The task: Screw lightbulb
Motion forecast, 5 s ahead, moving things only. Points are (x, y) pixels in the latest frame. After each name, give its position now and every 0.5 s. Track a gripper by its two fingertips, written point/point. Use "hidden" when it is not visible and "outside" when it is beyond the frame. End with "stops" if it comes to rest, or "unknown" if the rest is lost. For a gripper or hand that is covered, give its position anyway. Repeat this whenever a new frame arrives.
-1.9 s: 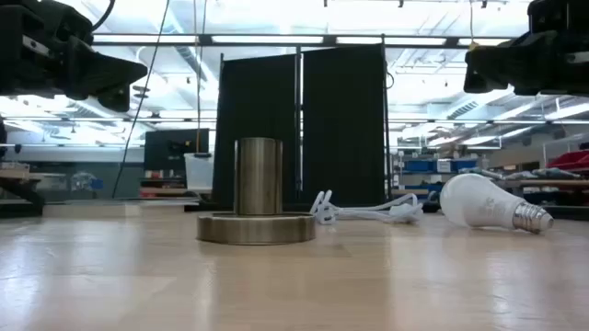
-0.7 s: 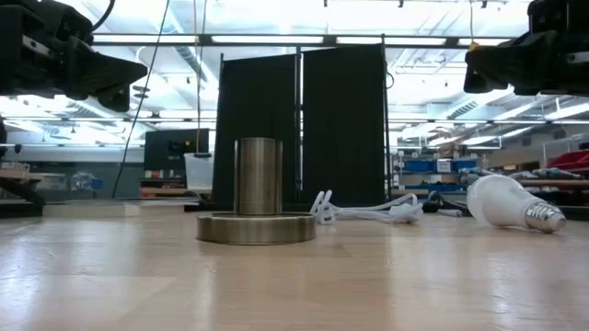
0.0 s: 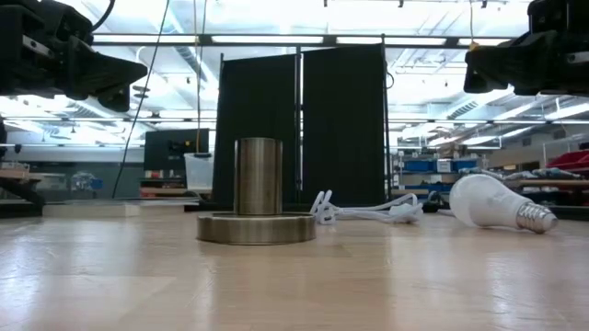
robot's left gripper: (145, 74)/(143, 73) (145, 74)/(143, 73) (145, 74)/(143, 73) (145, 74)/(143, 73) (145, 74)/(143, 73) (145, 74)/(143, 73) (147, 77)/(146, 75) (148, 55)/(146, 53) (155, 46)/(154, 44) (163, 52)/(163, 51) (179, 44)/(179, 43)
robot's right gripper: (468, 57)/(465, 57) (469, 57)/(465, 57) (469, 57)/(465, 57) (469, 57)/(465, 57) (469, 57)/(465, 57) (468, 51)/(465, 52) (477, 2)/(473, 5) outside (427, 45)/(426, 48) (406, 66)/(404, 72) (403, 75)/(401, 84)

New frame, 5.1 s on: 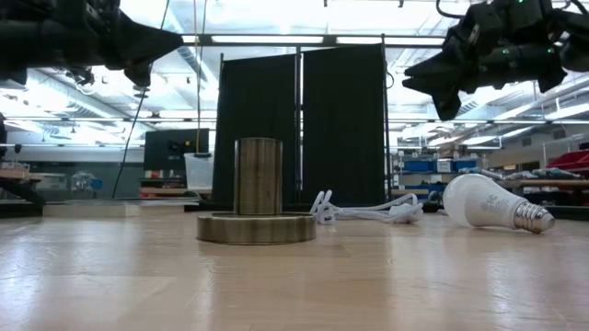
robot's left gripper: (183, 42)/(182, 41) (190, 40)/(187, 35) (191, 39)/(185, 30) (183, 25)/(170, 12) (188, 13)/outside (188, 24)/(175, 10) (187, 26)/(175, 11) (177, 8)/outside (187, 79)/(174, 66) (206, 100)/(196, 90) (200, 129)/(189, 121)
robot's right gripper: (404, 71)/(401, 81) (397, 43)/(394, 59) (396, 49)/(397, 64) (391, 52)/(393, 68) (376, 60)/(380, 75) (379, 48)/(383, 64) (379, 48)/(384, 65) (374, 47)/(379, 62) (396, 100)/(404, 110) (478, 137)/(498, 149) (494, 186)/(515, 187)

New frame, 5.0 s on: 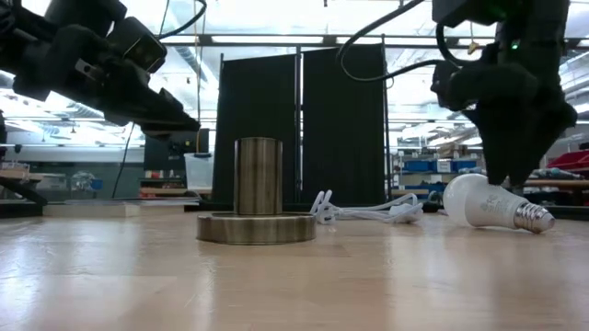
white light bulb: (492, 203) (473, 203) (461, 200) (426, 171) (322, 91) (277, 75) (272, 62) (275, 62) (278, 61) (276, 68) (272, 82)
brass lamp base with socket: (257, 198) (257, 198) (257, 198) (257, 198) (257, 198) (257, 198) (257, 198) (258, 198) (260, 198) (266, 198) (293, 198)
robot's left gripper: (200, 129)/(189, 121) (188, 145)/(175, 137) (175, 150)/(159, 142) (159, 148)/(137, 137) (189, 159)/(169, 151) (222, 179)/(207, 173) (225, 186)/(209, 184) (225, 188)/(209, 187) (198, 221)/(178, 217) (247, 176)/(235, 171) (281, 184)/(273, 182)
robot's right gripper: (494, 186)/(515, 187) (461, 224)/(483, 219) (457, 224)/(471, 218) (449, 199)/(455, 197) (311, 111)/(320, 122) (257, 91)/(268, 106) (253, 87)/(265, 102) (256, 73)/(269, 91) (265, 70)/(279, 87) (256, 93)/(267, 104) (260, 116)/(268, 124)

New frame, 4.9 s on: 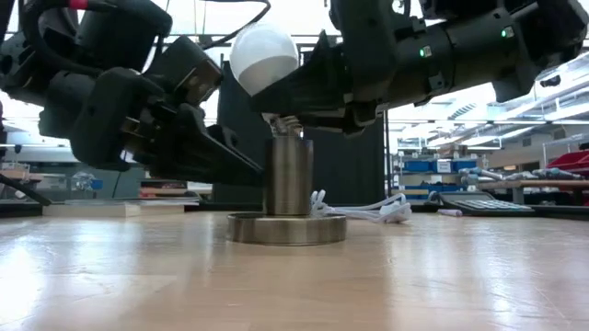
white light bulb: (271, 77) (279, 103) (281, 85) (295, 80) (309, 74) (310, 71) (313, 77) (305, 94) (297, 111) (291, 123) (290, 126)
brass lamp base with socket: (288, 198) (311, 198) (312, 198) (312, 198) (312, 198) (312, 198) (318, 198) (311, 197) (305, 197) (301, 197) (300, 197)
robot's left gripper: (275, 181)/(268, 180) (293, 175)/(285, 171) (288, 176)/(278, 172) (276, 100)/(272, 94) (277, 72)/(276, 68) (278, 63)/(278, 55) (261, 65)/(257, 55) (253, 133)/(246, 123) (264, 154)/(271, 153) (267, 162)/(269, 162) (278, 180)/(283, 180)
robot's right gripper: (254, 108)/(264, 117) (270, 131)/(278, 138) (270, 111)/(279, 117) (289, 105)/(298, 112) (292, 105)/(301, 114) (289, 98)/(296, 109) (294, 115)/(299, 123) (291, 139)/(296, 143) (283, 154)/(291, 156) (280, 157)/(287, 159) (279, 158)/(285, 160)

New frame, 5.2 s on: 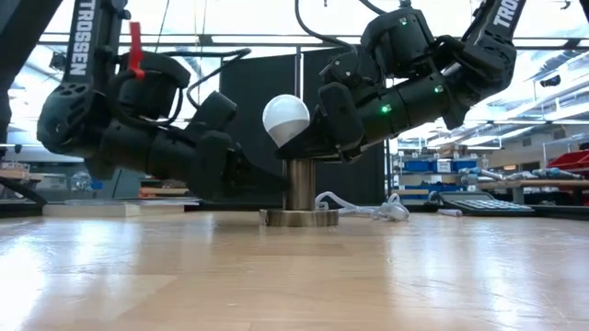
robot's left gripper: (289, 186)/(294, 186) (300, 191)/(309, 195) (303, 196)/(311, 200) (302, 198)/(310, 201) stops
robot's right gripper: (279, 158)/(286, 161) (279, 159)/(286, 163) (279, 160)/(286, 161) (281, 162)/(287, 161) (300, 166)/(303, 163) (321, 161)/(322, 159) (334, 119)/(332, 121) (339, 108)/(326, 106) (317, 130)/(299, 120) (296, 132)/(282, 121) (282, 140)/(271, 129)

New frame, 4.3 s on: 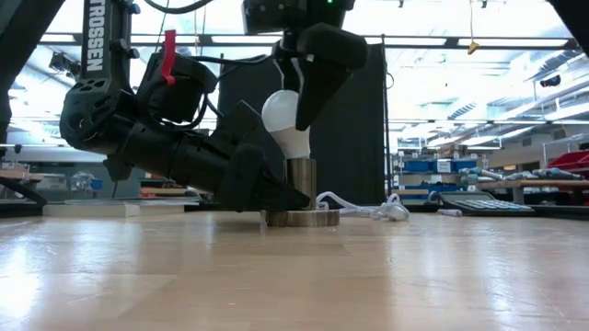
white light bulb: (290, 125) (290, 125) (289, 125) (289, 125) (289, 125) (288, 125) (292, 118) (297, 111) (300, 107) (302, 117) (305, 128)
robot's right gripper: (302, 128)/(287, 117) (285, 139)/(273, 127) (283, 141)/(274, 133) (281, 141)/(273, 137) (282, 143)/(274, 142) (282, 159)/(273, 156) (281, 153)/(278, 151) (282, 112)/(283, 118) (287, 123)/(288, 128) (285, 122)/(289, 129) (285, 143)/(286, 147)

